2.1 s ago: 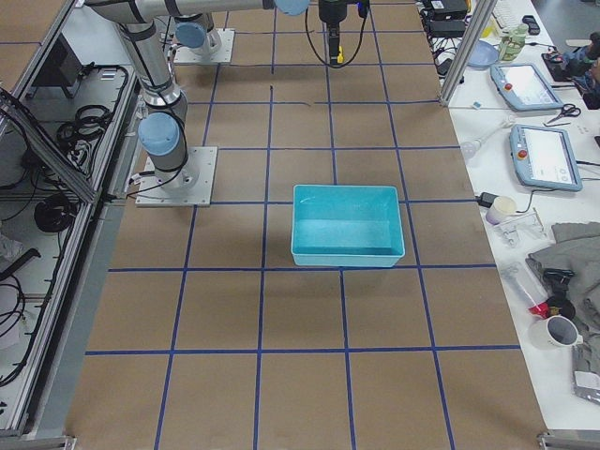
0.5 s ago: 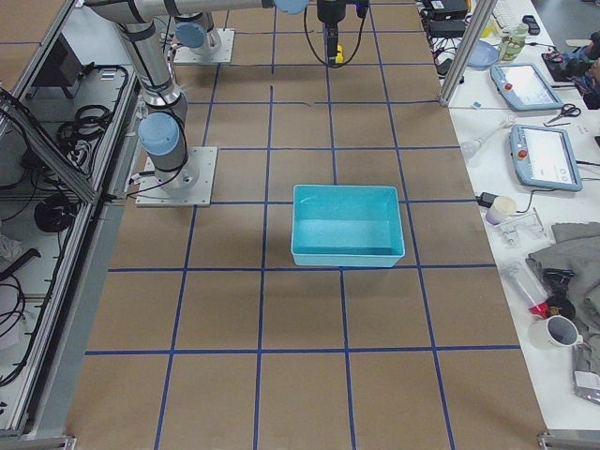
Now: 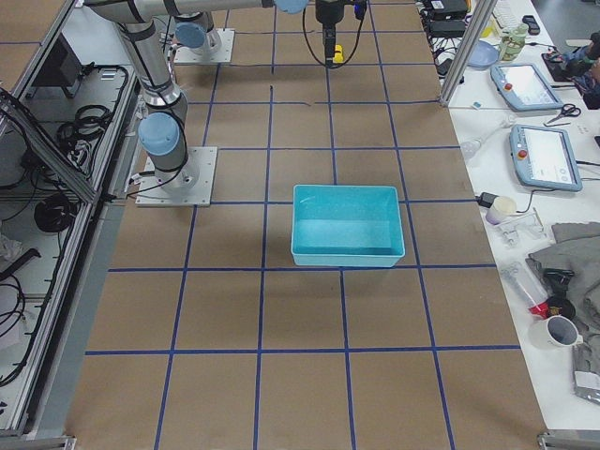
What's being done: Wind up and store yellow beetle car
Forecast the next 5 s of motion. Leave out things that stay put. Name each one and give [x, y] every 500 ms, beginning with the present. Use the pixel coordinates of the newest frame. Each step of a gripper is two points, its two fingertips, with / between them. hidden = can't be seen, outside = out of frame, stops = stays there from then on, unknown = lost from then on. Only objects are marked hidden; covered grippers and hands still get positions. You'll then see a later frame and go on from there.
robot's left gripper: outside outside outside outside/[335, 11] [350, 21]/[337, 29] [348, 39]/[330, 42] [349, 46]/[330, 45] [349, 50]/[330, 49] [348, 52]/[330, 52] [346, 53]/[330, 53] [343, 55]/[333, 54]

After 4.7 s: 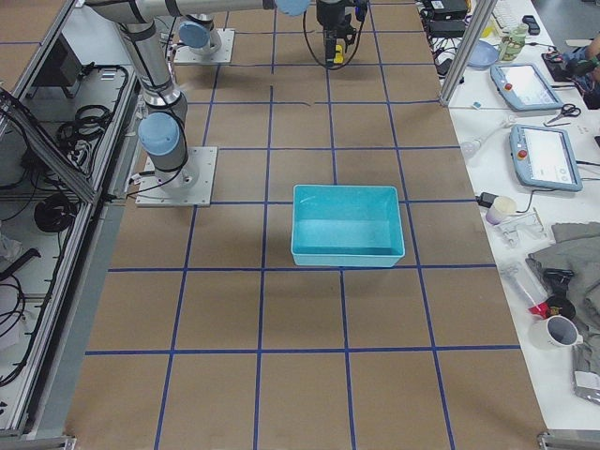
yellow beetle toy car: [337, 54] [338, 50] [338, 46] hidden hidden hidden [335, 59] [337, 95] [341, 138] [343, 157] [346, 175]
robot's left gripper: [345, 54]/[331, 53] [342, 54]/[334, 54] [342, 50]/[334, 50] [341, 44]/[332, 43] [338, 39]/[330, 39] [337, 36]/[329, 35] [341, 33]/[326, 33] [341, 32]/[326, 32] [341, 32]/[326, 31] [342, 31]/[327, 31] [344, 24]/[328, 24]

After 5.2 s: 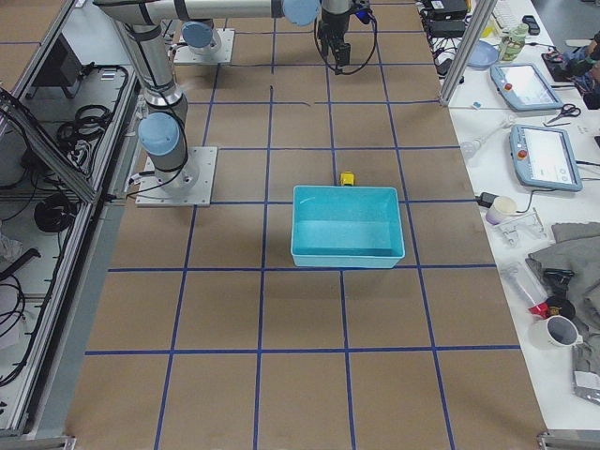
yellow beetle toy car: [347, 183] [347, 183] [347, 183] [347, 183] [347, 183] [347, 183] [347, 183] [348, 179] [349, 175] [355, 172] [364, 173]
robot's left gripper: [343, 16]/[327, 17] outside/[319, 4] outside/[317, 0] outside/[319, 1] outside outside stops
robot's right gripper: [326, 58]/[338, 74] [327, 85]/[350, 98] [334, 126]/[359, 135] [338, 156]/[363, 164] [340, 171]/[365, 175] [335, 177]/[360, 177] [334, 180]/[358, 179] [336, 182]/[354, 182] [340, 180]/[352, 179] [348, 161]/[361, 161] [357, 170]/[371, 169]

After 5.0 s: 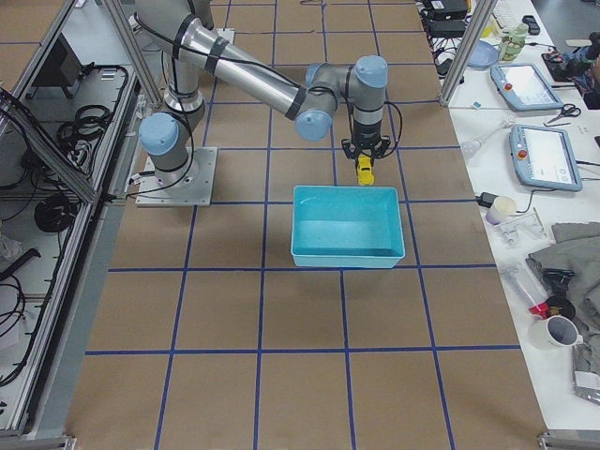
yellow beetle toy car: [365, 170] [360, 201] [346, 222] [338, 232] stops
robot's right gripper: [357, 167]/[371, 166] [353, 197]/[367, 195] [335, 223]/[349, 222] [329, 229]/[342, 229] [328, 227]/[346, 227] [326, 208]/[356, 209] [319, 171]/[352, 176] [306, 138]/[337, 151] [306, 109]/[331, 128] [315, 84]/[333, 104] [327, 69]/[336, 89]

